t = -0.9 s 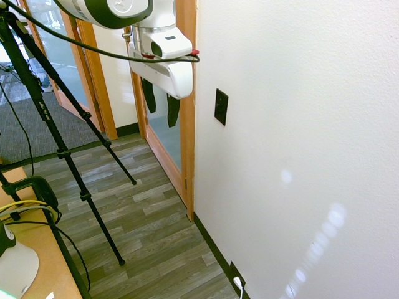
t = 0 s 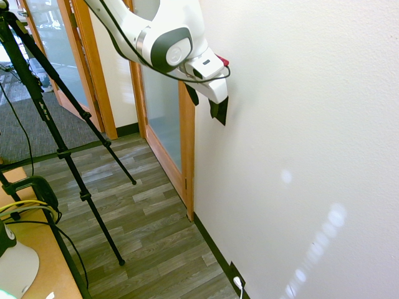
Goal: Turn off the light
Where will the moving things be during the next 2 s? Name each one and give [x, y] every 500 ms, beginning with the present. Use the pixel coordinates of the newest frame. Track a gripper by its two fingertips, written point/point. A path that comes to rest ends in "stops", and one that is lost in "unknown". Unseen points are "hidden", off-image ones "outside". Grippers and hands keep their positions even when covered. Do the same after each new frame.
robot gripper: [196, 105]/[213, 118] [201, 101]/[216, 113] [205, 100]/[218, 112] [206, 102]/[219, 114] [207, 104]/[219, 116]

